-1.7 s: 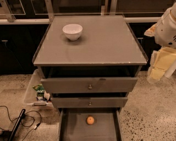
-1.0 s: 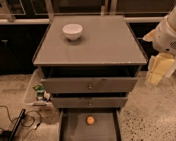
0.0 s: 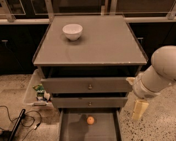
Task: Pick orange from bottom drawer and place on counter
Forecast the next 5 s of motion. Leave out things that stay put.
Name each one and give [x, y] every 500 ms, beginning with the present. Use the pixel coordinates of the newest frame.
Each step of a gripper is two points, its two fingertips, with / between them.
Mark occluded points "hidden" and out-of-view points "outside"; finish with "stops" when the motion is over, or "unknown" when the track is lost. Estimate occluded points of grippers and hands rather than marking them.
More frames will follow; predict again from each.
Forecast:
robot gripper: [126, 79]/[134, 120] [122, 84]/[129, 123] [116, 91]/[120, 127] [109, 99]/[110, 131] [106, 102]/[106, 132] [103, 106]/[103, 134] [102, 110]/[101, 137] [101, 112]/[100, 138] [101, 112]/[99, 137] [100, 113]/[98, 136] [100, 111]/[96, 134]

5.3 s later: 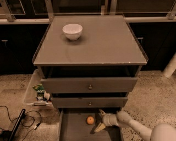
orange: [90, 120] [90, 120] [90, 120] [90, 120] [90, 120] [90, 120] [90, 121] [90, 121] [90, 121] [92, 121] [94, 119]
robot gripper: [99, 109]/[95, 131] [97, 108]/[94, 130] [96, 108]/[93, 130] [94, 109]/[92, 131] [91, 110]/[90, 132] [89, 112]/[88, 130] [86, 116]/[86, 126] [86, 117]/[86, 125] [87, 117]/[86, 124] [88, 117]/[87, 124] [90, 115]/[90, 123]

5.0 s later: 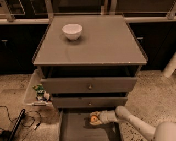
orange: [94, 119] [99, 116] [106, 111] [105, 111] [106, 109] [107, 102] [113, 93] [115, 89] [117, 85] [112, 72] [106, 59]
robot gripper: [90, 115]/[90, 123] [95, 112]/[94, 120] [101, 106]/[101, 115] [101, 106]/[100, 115] [100, 104]/[100, 113] [101, 97]/[102, 108] [106, 87]/[107, 99] [107, 83]/[109, 96] [109, 79]/[111, 92] [104, 66]/[106, 78] [98, 53]/[101, 65]

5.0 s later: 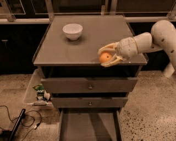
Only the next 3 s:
orange: [106, 59] [106, 45] [108, 44] [109, 47] [108, 48] stops
robot gripper: [98, 53]/[101, 65] [99, 39]/[101, 51] [102, 37]/[103, 48] [103, 40]/[103, 49] [102, 41]/[102, 50] [101, 41]/[101, 50] [102, 42]/[101, 54]

